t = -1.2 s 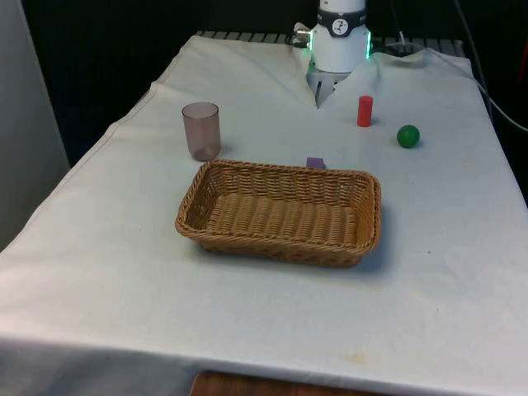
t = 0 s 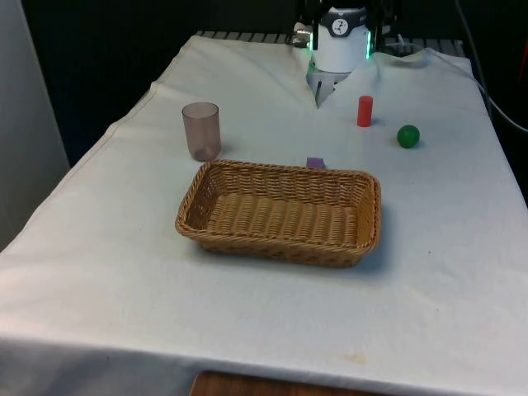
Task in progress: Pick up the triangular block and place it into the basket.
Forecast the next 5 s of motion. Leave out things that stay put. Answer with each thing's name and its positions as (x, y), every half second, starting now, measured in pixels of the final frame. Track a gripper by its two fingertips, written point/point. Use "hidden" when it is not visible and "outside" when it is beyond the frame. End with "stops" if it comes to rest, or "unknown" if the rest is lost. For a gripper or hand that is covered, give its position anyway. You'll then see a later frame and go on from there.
purple triangular block: (316, 166) (316, 166) (316, 166) (316, 166) (316, 166) (316, 166) (316, 166) (309, 166) (313, 154) (317, 143) (320, 130)
black two-finger gripper: (315, 49)/(375, 51) (307, 70)/(364, 73) (298, 91)/(353, 94) (290, 111)/(342, 116) (288, 131)/(340, 135) (287, 146)/(338, 152) (287, 157)/(334, 163) (299, 166)/(319, 168) (303, 154)/(323, 157) (306, 142)/(328, 145) (309, 130)/(332, 132)

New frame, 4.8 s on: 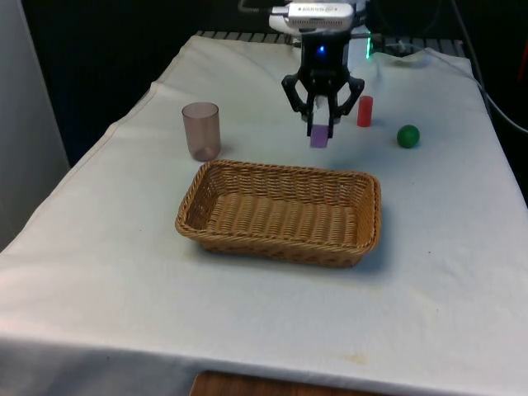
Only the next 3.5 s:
purple triangular block: (319, 136) (322, 121) (318, 130) (309, 145) (287, 169) (270, 199) (258, 199) (255, 213)
black two-finger gripper: (309, 135)/(330, 138) (311, 121)/(334, 124) (307, 130)/(331, 133) (298, 144)/(321, 147) (276, 166)/(300, 171) (260, 196)/(282, 201) (248, 196)/(294, 205) (243, 193)/(300, 203)

